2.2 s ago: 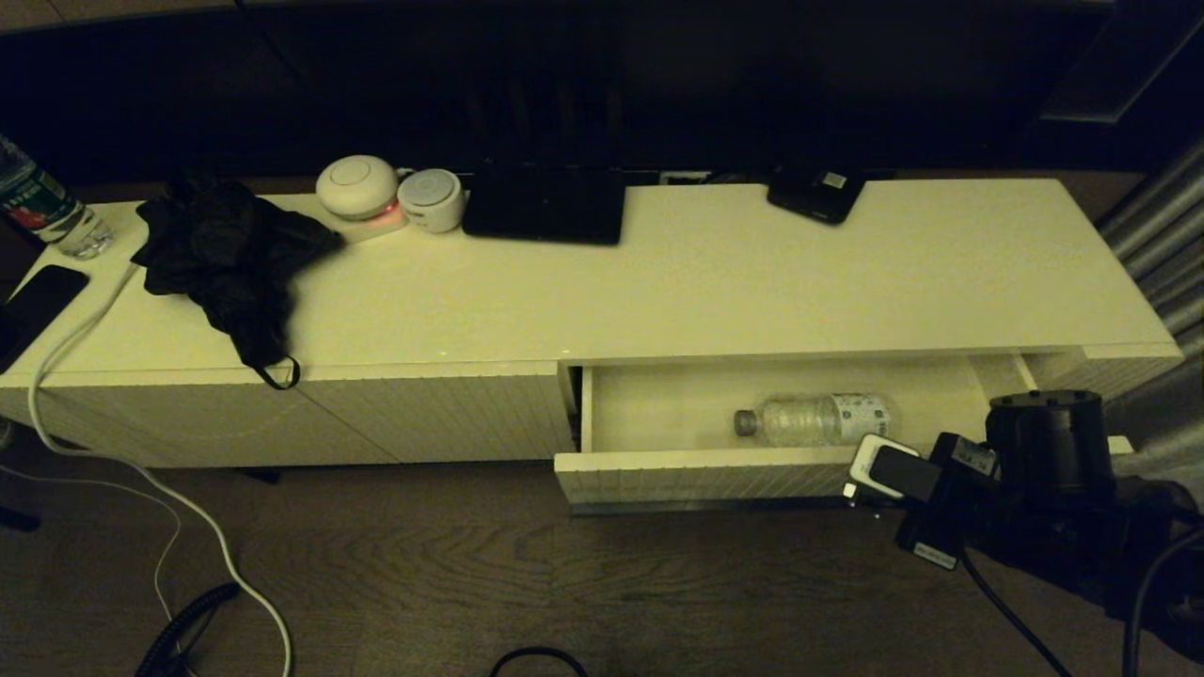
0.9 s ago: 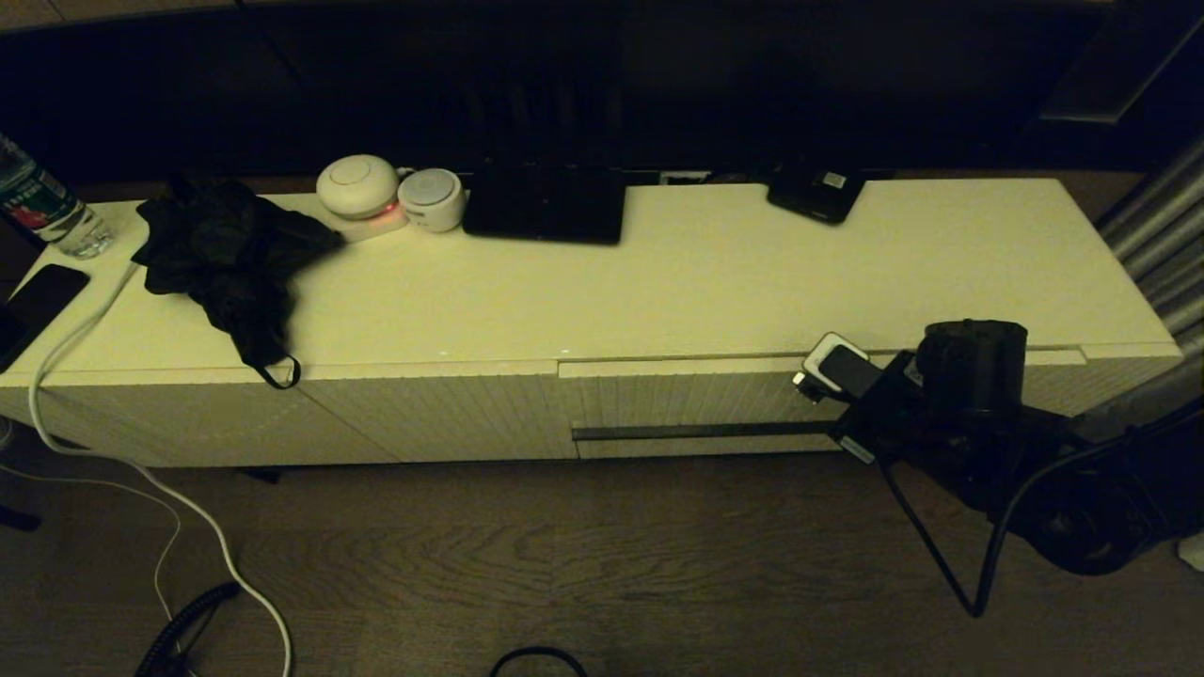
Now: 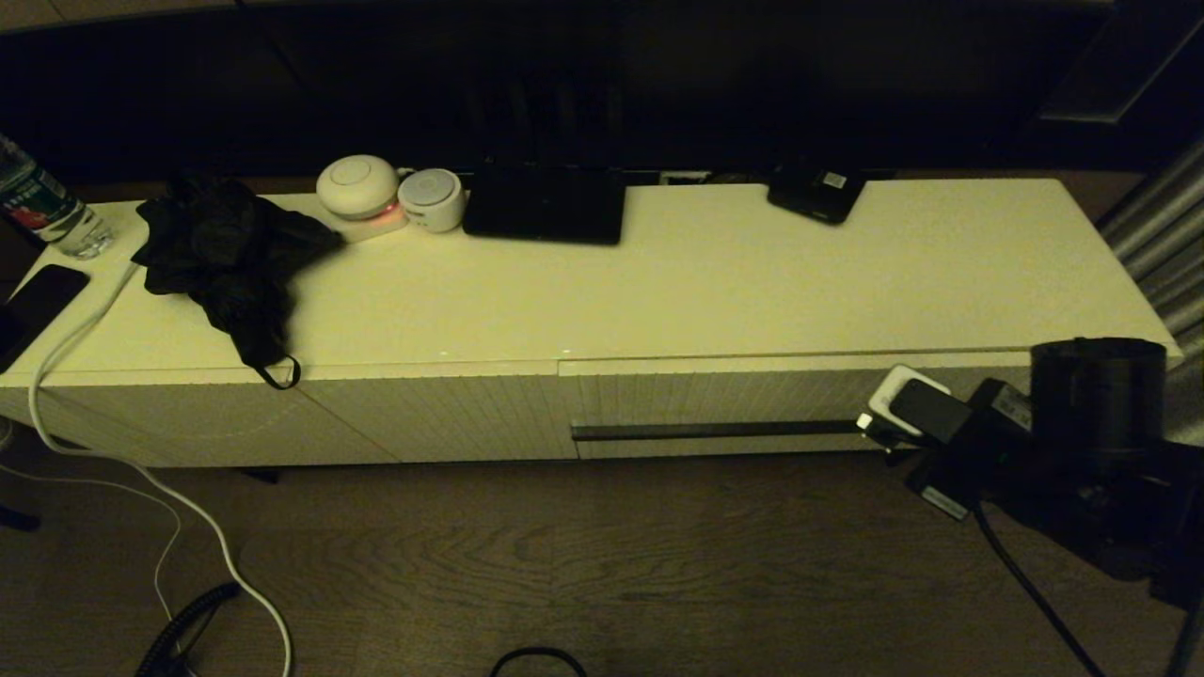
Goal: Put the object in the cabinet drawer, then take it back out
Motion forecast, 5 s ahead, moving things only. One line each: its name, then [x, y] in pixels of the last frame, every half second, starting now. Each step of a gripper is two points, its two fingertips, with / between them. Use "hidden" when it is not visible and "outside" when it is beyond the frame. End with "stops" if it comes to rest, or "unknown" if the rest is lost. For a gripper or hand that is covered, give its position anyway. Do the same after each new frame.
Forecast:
robot's right gripper: [906, 419]/[907, 417] [998, 492]/[999, 490] [936, 530]/[936, 528] [857, 537]/[857, 523] [844, 591]/[838, 519] [864, 575]/[850, 489] [858, 557]/[847, 471] [852, 541]/[843, 457] [847, 519]/[842, 439] [842, 500]/[840, 423] [834, 487]/[835, 413]

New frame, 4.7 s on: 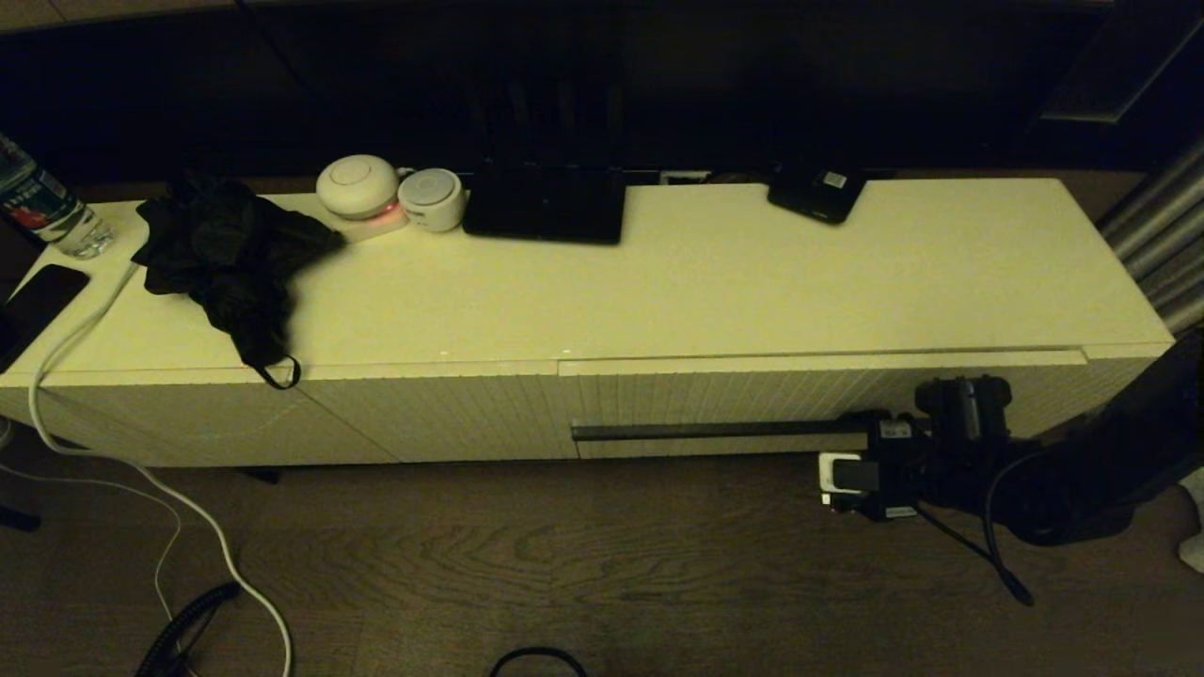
clear plastic water bottle: hidden hidden hidden hidden [812, 388] [818, 409] [824, 431] stops
white cabinet drawer: [813, 365] [813, 365] [813, 365] [820, 388] [828, 413] [831, 421] stops
robot's right gripper: [840, 495]/[839, 418] [833, 484]/[835, 411] [837, 505]/[837, 430] [845, 530]/[843, 450] [871, 601]/[860, 511] [893, 628]/[878, 528] [943, 595]/[936, 517] [979, 475]/[979, 473] [909, 421]/[909, 419] [872, 424]/[871, 422] [864, 429]/[863, 427]

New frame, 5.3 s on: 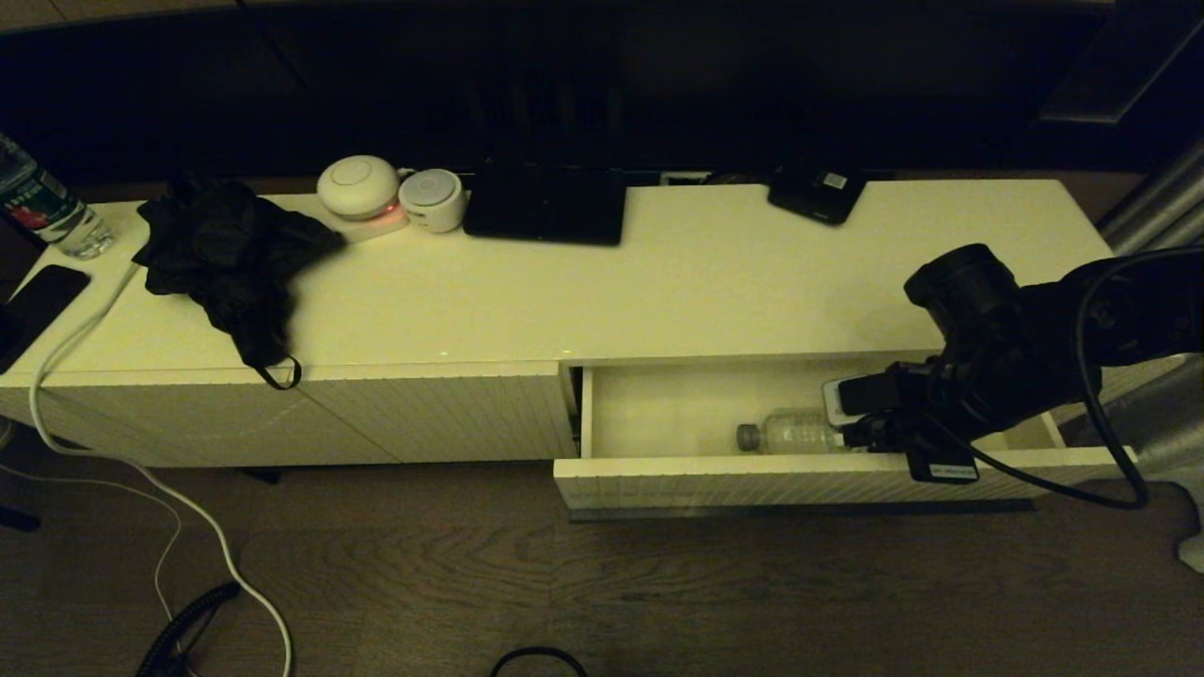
clear plastic water bottle: [824, 433] [828, 463] [833, 504] stops
white cabinet drawer: [833, 429] [838, 450] [845, 481] stops
robot's right gripper: [875, 456]/[875, 454] [889, 505]/[889, 502] [906, 559]/[905, 556] [906, 558]/[905, 556] [909, 508]/[909, 506] [906, 470]/[906, 468] [877, 462]/[877, 460] [853, 467]/[852, 466] [859, 487]/[854, 449] [866, 504]/[858, 430] [887, 524]/[869, 436]

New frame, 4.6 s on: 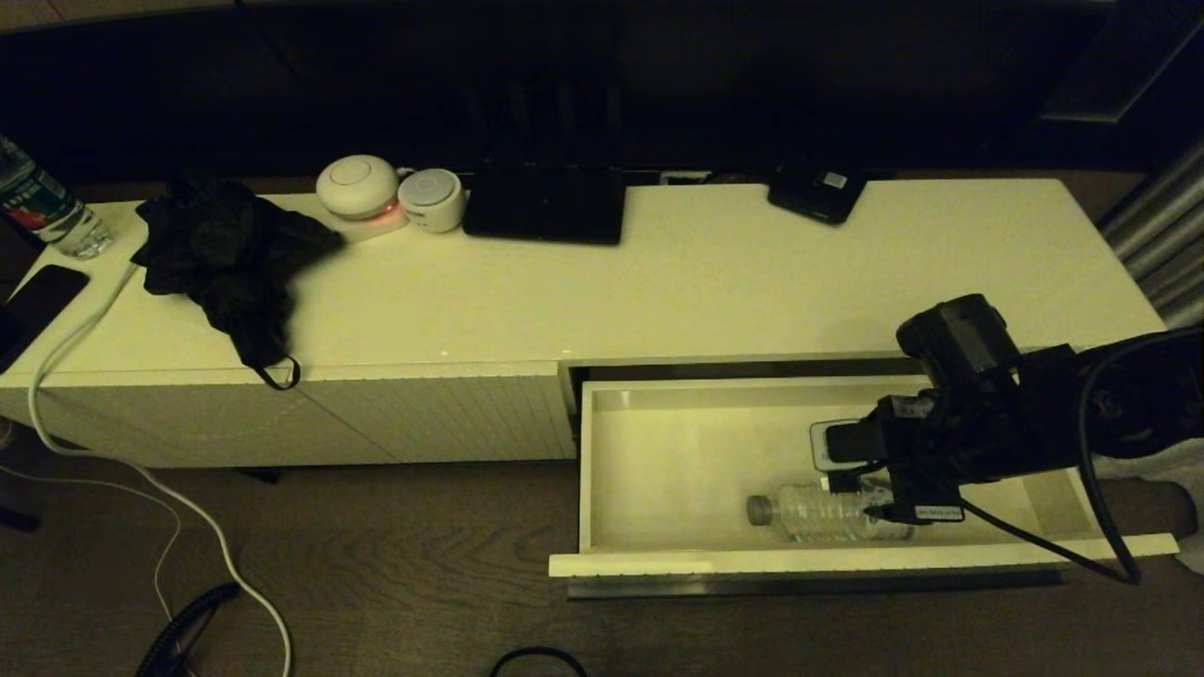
robot's right gripper: [869, 509]/[860, 431] [889, 526]/[869, 437] [880, 537]/[858, 447] [871, 533]/[850, 442] [862, 517]/[844, 428] [855, 506]/[838, 419] [844, 501]/[829, 416] [836, 499]/[820, 414] [843, 506]/[824, 419] [861, 518]/[839, 429] [865, 532]/[841, 443]

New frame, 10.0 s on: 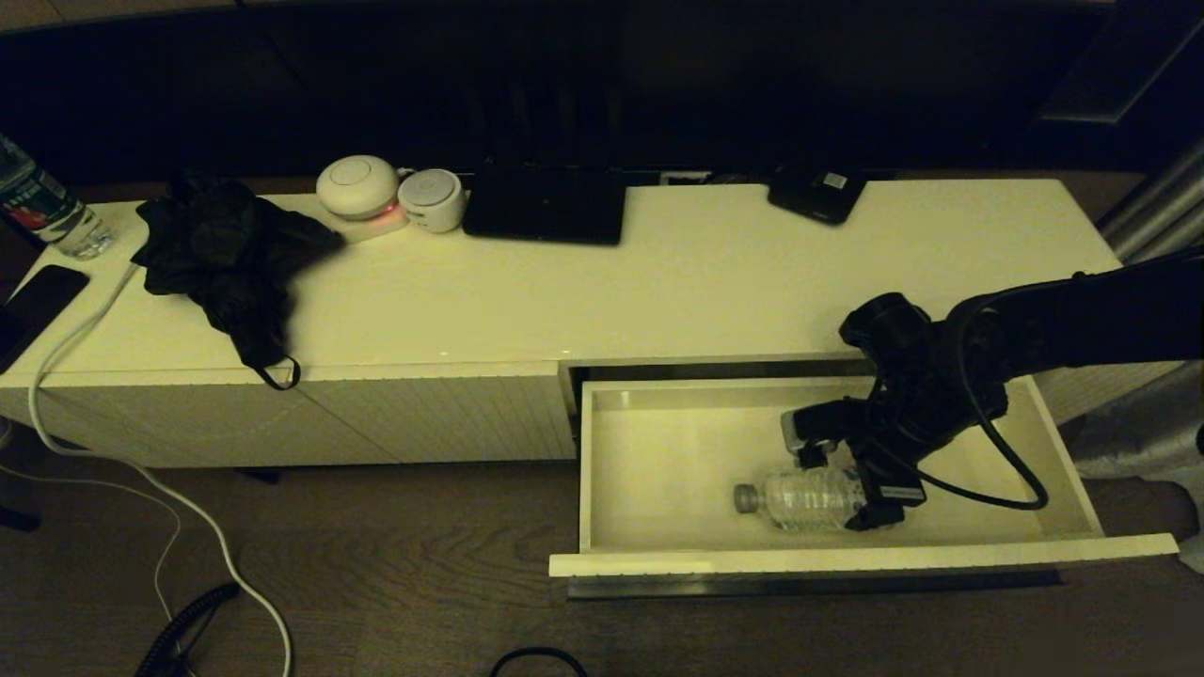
clear plastic water bottle: [818, 496] [818, 496] [818, 496] [818, 494] [819, 490] [826, 473] [843, 424] [859, 374] [864, 277] [864, 182] [876, 174]
robot's right gripper: [848, 524]/[830, 440] [847, 527]/[830, 443] [847, 529]/[829, 446] [846, 527]/[830, 454] [845, 510]/[836, 469] [849, 506]/[840, 465] [882, 486]/[875, 440] [911, 456]/[915, 403] [854, 256]/[902, 226] [830, 195]/[883, 191] [828, 194]/[877, 205]

